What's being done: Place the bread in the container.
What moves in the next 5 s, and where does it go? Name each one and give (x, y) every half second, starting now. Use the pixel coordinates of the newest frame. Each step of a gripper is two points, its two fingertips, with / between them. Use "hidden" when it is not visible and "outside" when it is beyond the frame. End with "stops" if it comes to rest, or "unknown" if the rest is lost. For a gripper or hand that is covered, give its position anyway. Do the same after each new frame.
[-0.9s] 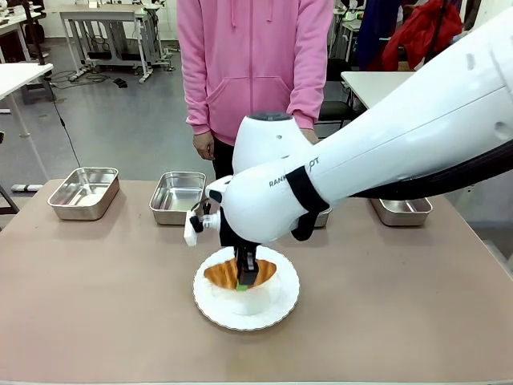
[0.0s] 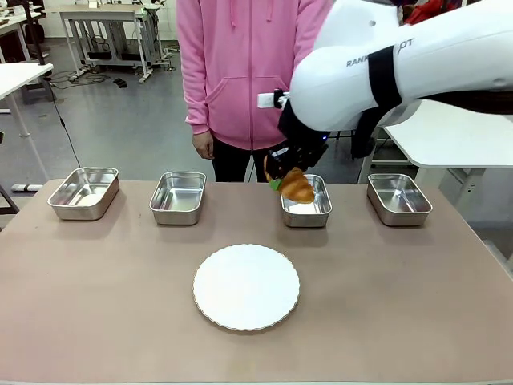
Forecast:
golden croissant: (291, 182) (296, 181) (302, 180) (306, 182) (307, 188) (306, 193) (304, 197) (301, 201) stops
robot's right gripper: (294, 181)/(276, 186) (288, 183)/(270, 189) (310, 176)/(291, 174) (309, 185)/(291, 182) (312, 192)/(294, 190) (314, 195)/(293, 192) (320, 193)/(289, 190) (320, 193)/(289, 189) (320, 193)/(289, 190) (318, 190)/(287, 186) (326, 190)/(291, 188)

